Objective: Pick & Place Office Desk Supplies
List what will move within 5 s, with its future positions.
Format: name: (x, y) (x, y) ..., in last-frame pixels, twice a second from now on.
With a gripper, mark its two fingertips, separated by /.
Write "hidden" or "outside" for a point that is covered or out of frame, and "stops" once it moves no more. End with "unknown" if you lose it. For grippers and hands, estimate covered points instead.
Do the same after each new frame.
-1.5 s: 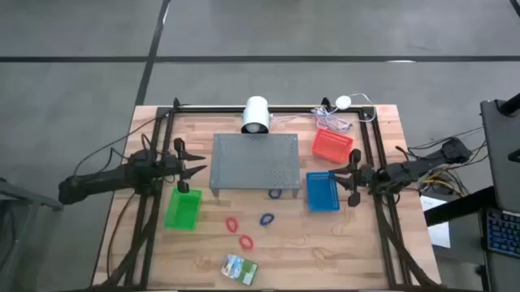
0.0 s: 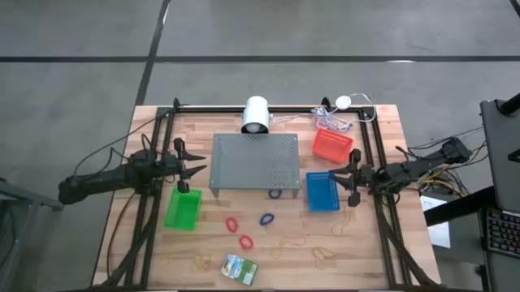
robot's right gripper: (328, 176)/(328, 172) (328, 176)/(328, 172) (328, 176)/(328, 172) (328, 176)/(328, 172) (328, 176)/(328, 172) (328, 176)/(328, 173) (329, 175)/(329, 172) (331, 171)/(332, 167) (334, 177)/(334, 174) (339, 187)/(340, 184) (350, 199)/(353, 197)

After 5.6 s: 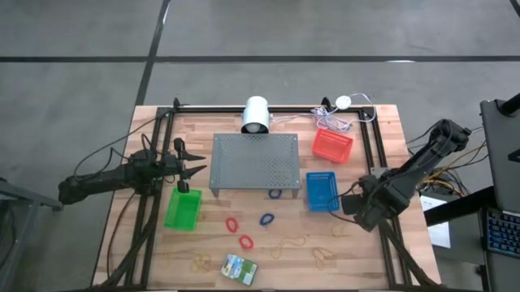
robot's right gripper: (357, 203)/(363, 202) (352, 207)/(358, 207) (351, 207)/(357, 207) (351, 207)/(356, 207) (353, 207)/(354, 207) (354, 207)/(354, 207) (356, 205)/(356, 205) (361, 198)/(361, 198) (355, 191)/(355, 191) (351, 176)/(351, 176) (350, 151)/(350, 151)

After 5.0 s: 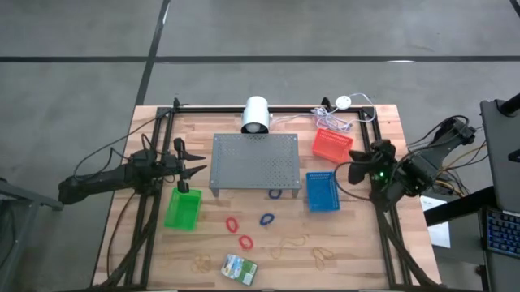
robot's right gripper: (350, 151)/(350, 151) (355, 133)/(355, 133) (350, 127)/(350, 127) (344, 129)/(344, 129) (338, 136)/(338, 136) (335, 145)/(335, 145) (335, 151)/(335, 151) (334, 152)/(334, 152) (333, 151)/(334, 151) (331, 150)/(335, 149) (325, 146)/(329, 145)

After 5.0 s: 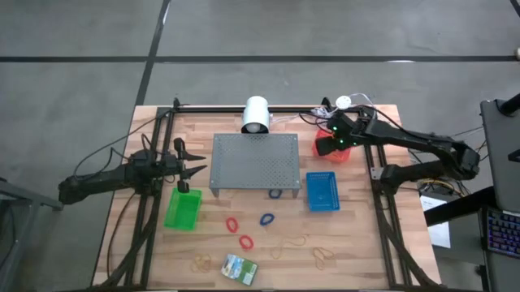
robot's right gripper: (325, 146)/(329, 145) (322, 152)/(325, 150) (315, 169)/(318, 165) (314, 202)/(316, 198) (317, 219)/(319, 214) (323, 238)/(326, 233) (318, 250)/(321, 246) stops

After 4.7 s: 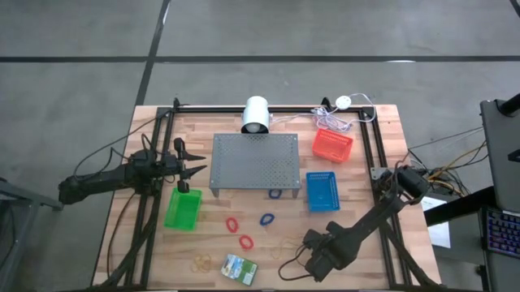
thin yellow rubber band: hidden hidden hidden hidden hidden (321, 228) (325, 216) (333, 189) (340, 156) hidden hidden
robot's right gripper: (317, 252)/(319, 248) (318, 250)/(319, 248) (319, 249)/(319, 249) (320, 246)/(320, 246) (320, 240)/(320, 240) (321, 232)/(321, 232) (327, 214)/(327, 214) (340, 184)/(340, 184) (343, 154)/(343, 154) (345, 133)/(345, 133) (342, 132)/(342, 132)

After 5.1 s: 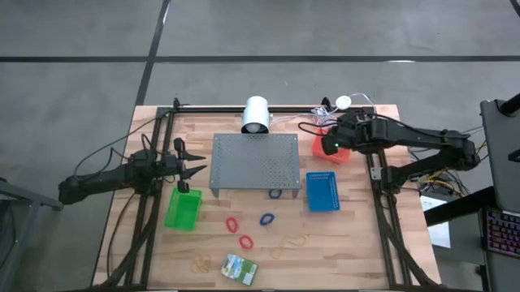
robot's right gripper: (341, 133)/(341, 133) (336, 141)/(336, 141) (334, 148)/(334, 148) (334, 151)/(334, 151) (332, 152)/(332, 152) (332, 151)/(334, 151) (331, 150)/(333, 149) (329, 147)/(331, 146) (320, 146)/(323, 143) (304, 192)/(305, 188) (295, 219)/(296, 214)

